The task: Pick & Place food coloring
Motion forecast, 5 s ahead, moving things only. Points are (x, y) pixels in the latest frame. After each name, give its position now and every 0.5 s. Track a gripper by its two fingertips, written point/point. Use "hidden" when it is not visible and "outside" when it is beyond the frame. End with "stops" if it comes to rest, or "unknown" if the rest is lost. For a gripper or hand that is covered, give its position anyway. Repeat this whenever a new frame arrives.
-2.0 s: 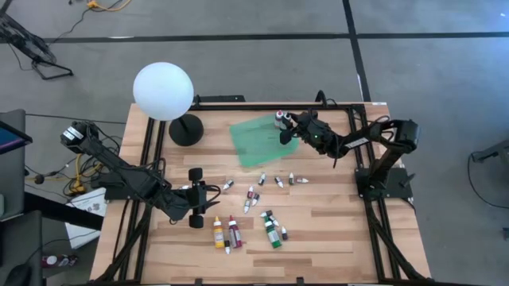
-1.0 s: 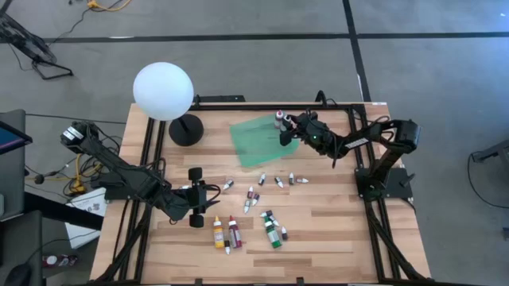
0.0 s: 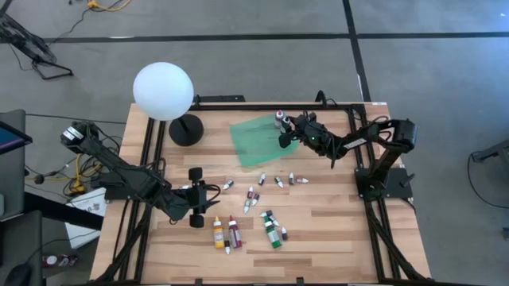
robot's left gripper: (220, 190)/(220, 200) (220, 191)/(220, 201) (220, 191)/(220, 201) (220, 191)/(220, 201) (220, 191)/(220, 201) (220, 191)/(220, 201) (226, 215)/(224, 225) (222, 227)/(222, 236) (228, 239)/(227, 248) (223, 250)/(222, 258) (217, 252)/(217, 260)
robot's right gripper: (281, 120)/(286, 117) (278, 120)/(282, 117) (279, 121)/(284, 117) (277, 122)/(285, 116) (277, 119)/(285, 111) (284, 151)/(289, 140) (283, 198)/(284, 185) (284, 199)/(284, 186) stops

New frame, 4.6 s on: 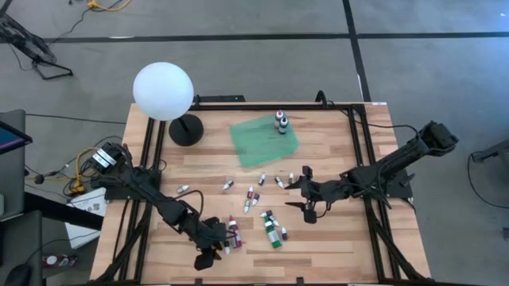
robot's left gripper: (222, 251)/(221, 260) (214, 251)/(213, 259) (212, 226)/(212, 235) (219, 217)/(219, 225) (220, 221)/(220, 228) (222, 220)/(222, 228) (221, 222)/(221, 230) (221, 222)/(221, 229) (218, 221)/(218, 229) stops

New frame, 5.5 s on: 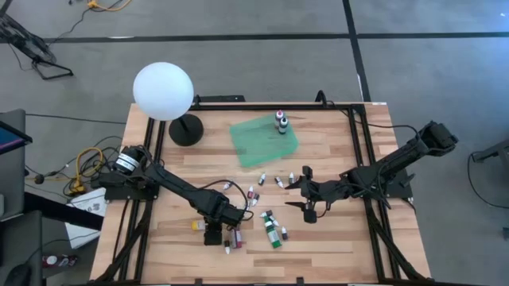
yellow food coloring bottle: (206, 225) (206, 224) (218, 220) (238, 202) (258, 168) (266, 139) (267, 123) (267, 118) (268, 118) stops
robot's left gripper: (215, 221)/(214, 228) (216, 221)/(215, 228) (229, 216)/(227, 222) (245, 190)/(244, 197) (266, 161)/(266, 168) (269, 132)/(270, 139) (268, 116)/(271, 121) (269, 111)/(273, 115) (267, 109)/(271, 113) (274, 109)/(278, 113) (270, 107)/(274, 110)

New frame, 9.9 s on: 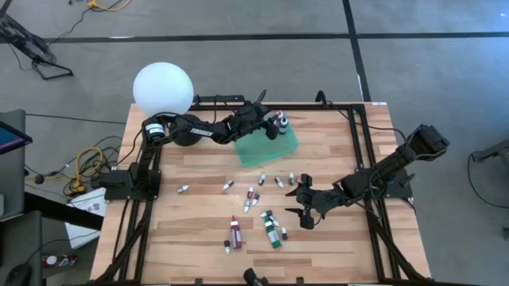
robot's left gripper: (272, 110)/(278, 115) (272, 114)/(277, 121) (272, 117)/(276, 124) (269, 119)/(272, 126) (267, 116)/(271, 123) (269, 119)/(272, 126) (268, 119)/(271, 126) (267, 117)/(270, 125) stops

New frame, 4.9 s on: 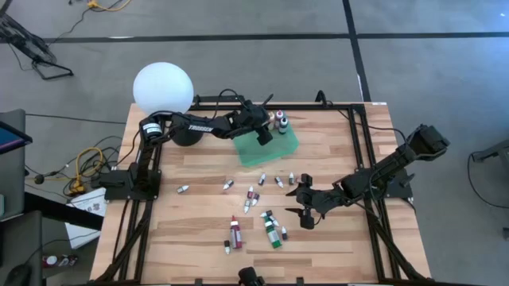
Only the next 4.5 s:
small dark bottle with white cap: (284, 234) (284, 234) (284, 234) (284, 234) (284, 234) (284, 234) hidden hidden hidden (295, 195)
robot's left gripper: (265, 116)/(269, 123) (263, 116)/(268, 123) (260, 119)/(263, 127) (239, 137)/(241, 147) (214, 161)/(214, 172) (210, 168)/(209, 179) stops
robot's right gripper: (285, 209)/(286, 196) (286, 209)/(286, 196) (286, 209)/(286, 196) (284, 209)/(285, 197) (275, 220)/(276, 208) (267, 234)/(273, 223) (265, 232)/(272, 223) (265, 233)/(273, 223) (272, 236)/(278, 225) (275, 237)/(278, 225)

